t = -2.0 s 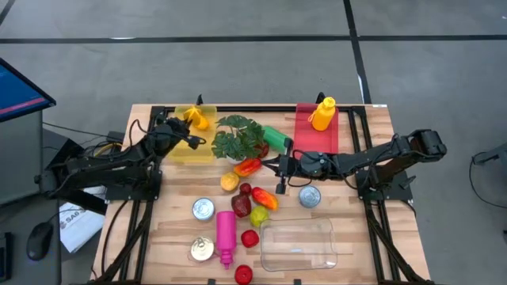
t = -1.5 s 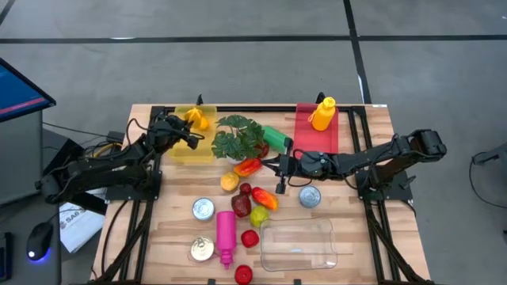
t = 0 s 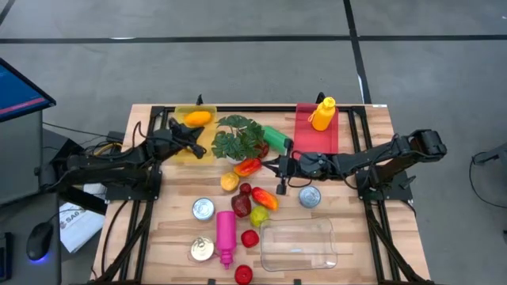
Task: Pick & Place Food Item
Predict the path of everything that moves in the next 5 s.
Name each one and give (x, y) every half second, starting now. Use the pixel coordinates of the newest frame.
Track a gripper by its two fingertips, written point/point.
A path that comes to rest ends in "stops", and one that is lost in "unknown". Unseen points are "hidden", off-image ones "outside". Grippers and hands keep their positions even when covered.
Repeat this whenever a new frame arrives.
robot's left gripper: (205, 128)/(205, 128) (214, 145)/(214, 146) (218, 174)/(218, 174) (218, 178)/(218, 178) (218, 177)/(218, 177) (218, 177)/(218, 177) (222, 177)/(222, 182) (224, 169)/(225, 186) (229, 167)/(231, 183) (231, 171)/(233, 186) (233, 171)/(234, 186)
robot's right gripper: (261, 164)/(261, 164) (273, 161)/(273, 161) (278, 163)/(278, 163) (282, 163)/(282, 163) (299, 171)/(299, 171) (300, 172)/(300, 172) (300, 171)/(300, 171) (295, 170)/(295, 170) (291, 168)/(291, 168) (285, 166)/(285, 166) (285, 166)/(285, 166)

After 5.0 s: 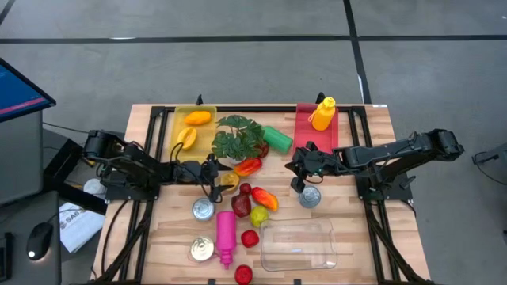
round yellow fruit: (230, 181) (230, 181) (230, 181) (229, 181) (229, 180) (229, 179) (227, 174) (210, 161) (201, 148) stops
robot's left gripper: (233, 171)/(234, 186) (232, 168)/(235, 183) (232, 168)/(234, 185) (229, 170)/(232, 187) (230, 172)/(231, 185) (230, 173)/(231, 184) (228, 169)/(229, 180) (206, 150)/(211, 160) (196, 136)/(204, 144) stops

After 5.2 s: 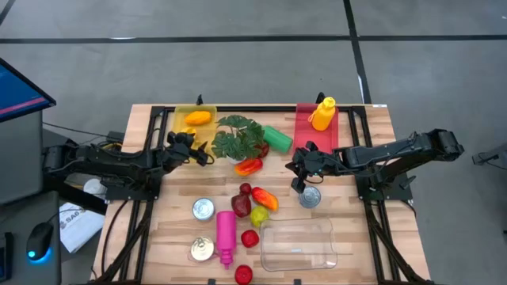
pink bottle: (226, 237) (226, 237) (226, 237) (226, 237) (226, 237) (226, 237) (226, 237) (226, 237) (226, 237) (229, 231) (233, 211)
gold-topped can: (203, 249) (203, 249) (203, 249) (203, 249) (203, 249) (203, 249) (203, 249) (203, 249) (203, 249) (203, 249) (211, 241)
dark red apple: (241, 205) (241, 205) (241, 205) (241, 205) (241, 205) (241, 205) (241, 205) (241, 205) (241, 205) (243, 200) (251, 197)
small red plum: (246, 188) (246, 188) (246, 188) (246, 188) (246, 188) (246, 188) (246, 188) (246, 188) (246, 188) (247, 185) (253, 181)
robot's left gripper: (195, 134)/(206, 141) (207, 141)/(213, 150) (216, 178)/(214, 188) (215, 187)/(213, 196) (217, 192)/(214, 200) (222, 188)/(218, 196) (222, 206)/(219, 213) (225, 221)/(223, 229) (229, 237)/(227, 245) (230, 229)/(231, 236) (232, 201)/(235, 209)

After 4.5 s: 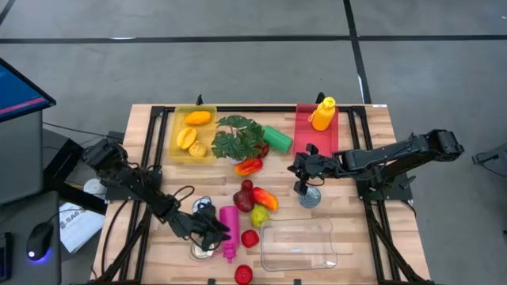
pink bottle: (229, 231) (233, 211) (236, 194) stops
gold-topped can: (203, 249) (211, 241) (217, 235) stops
dark red apple: (243, 200) (251, 197) (257, 195) stops
small red plum: (247, 185) (253, 181) (257, 177) stops
robot's left gripper: (230, 229)/(231, 236) (232, 201)/(235, 209) (228, 186)/(232, 194) (224, 180)/(227, 188) (226, 207)/(227, 213) (228, 225)/(227, 228) (232, 217)/(231, 218) (246, 219)/(246, 219) (230, 221)/(230, 221) (209, 231)/(209, 231) (210, 232)/(210, 232)
robot's right gripper: (288, 169)/(288, 169) (287, 168)/(287, 168) (287, 169)/(287, 168) (287, 168)/(287, 168) (283, 167)/(283, 167) (279, 165)/(279, 165) stops

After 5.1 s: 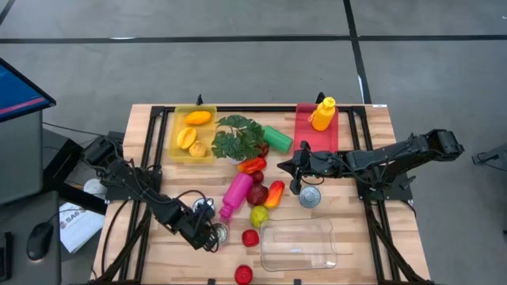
gold-topped can: (217, 234) (204, 239) stops
red-orange mango: (274, 195) (274, 195) (274, 195) (274, 195) (274, 195) (274, 195) (276, 195) (283, 197) stops
robot's left gripper: (209, 233)/(209, 233) (195, 246)/(195, 246) (198, 240)/(198, 240) (208, 226)/(208, 226) (208, 221)/(214, 226) (211, 221)/(218, 227) (213, 221)/(219, 227) stops

